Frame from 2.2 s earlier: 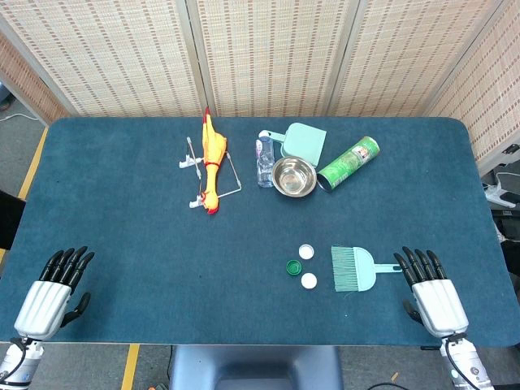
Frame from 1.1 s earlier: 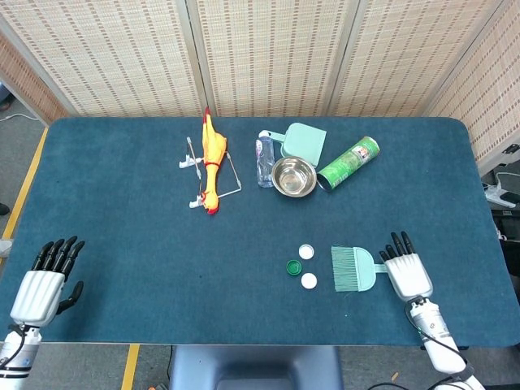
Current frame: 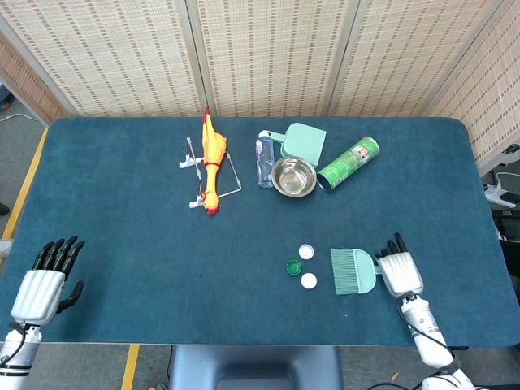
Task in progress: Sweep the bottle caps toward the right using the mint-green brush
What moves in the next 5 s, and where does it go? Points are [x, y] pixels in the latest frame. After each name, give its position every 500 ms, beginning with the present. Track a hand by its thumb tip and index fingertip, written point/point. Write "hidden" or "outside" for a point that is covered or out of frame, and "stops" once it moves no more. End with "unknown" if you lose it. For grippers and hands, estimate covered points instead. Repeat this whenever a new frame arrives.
mint-green brush: [360, 271] [358, 262] [331, 265] [293, 265] [297, 259] [330, 243] [369, 228] [369, 230] [319, 266] [314, 279] [335, 263]
green bottle cap: [293, 267] [293, 267] [293, 267] hidden hidden hidden hidden hidden [379, 231] stops
white bottle cap: [306, 251] [306, 251] hidden hidden hidden hidden hidden hidden [363, 215] stops
right robot hand: [388, 274]/[375, 255] [392, 268]/[378, 250] [365, 262]/[348, 247] [325, 257]/[313, 243] [327, 252]/[318, 235] [358, 237]/[352, 221] [398, 223]/[395, 207] [401, 223]/[397, 209] [352, 248]/[340, 235] [345, 264]/[332, 251] [363, 249]/[352, 237]

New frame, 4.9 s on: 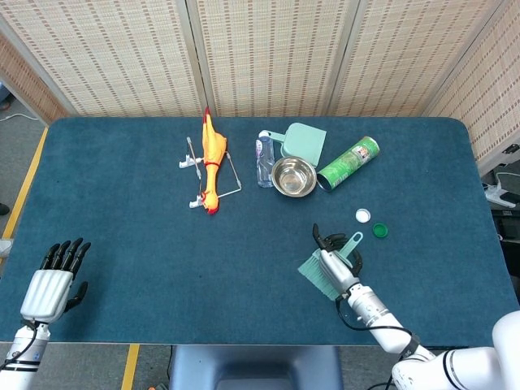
mint-green brush: [328, 268] [364, 245] [401, 228] [408, 212] [377, 208] [379, 211] [413, 208] [396, 210] [363, 210] [371, 211] [403, 211]
green bottle cap: [379, 231] hidden hidden hidden hidden [411, 211] hidden hidden [411, 211] [411, 211] hidden
white bottle cap: [363, 215] [363, 215] [363, 215] [363, 215] [363, 215] hidden [363, 215] [363, 215] hidden hidden [378, 216]
white bottle cap: hidden [344, 261] hidden hidden hidden [409, 223] hidden hidden [409, 223] [409, 223] hidden
right robot hand: [356, 253]/[345, 241] [389, 232]/[379, 223] [420, 218]/[409, 209] [428, 208]/[418, 196] [407, 204]/[399, 190] [405, 203]/[398, 191] [440, 202]/[434, 191] [435, 199]/[424, 184] [397, 202]/[388, 187] [399, 202]/[395, 188] [429, 203]/[424, 191]

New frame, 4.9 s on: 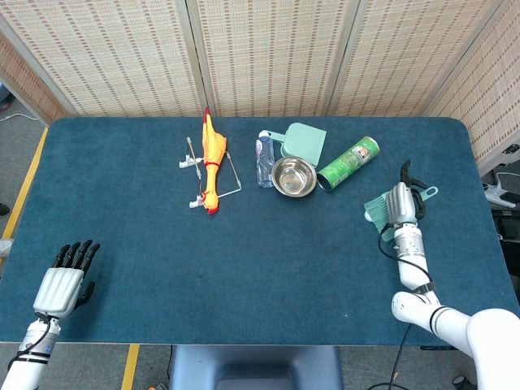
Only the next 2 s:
mint-green brush: [395, 211] [433, 208] [422, 205] [390, 221] [371, 258]
white bottle cap: [371, 215] [406, 217] [399, 212] hidden [399, 212]
right robot hand: [422, 203]/[417, 191] [459, 205]/[453, 193] [457, 197]/[451, 181] [431, 205]/[420, 190] [406, 243]/[390, 231]

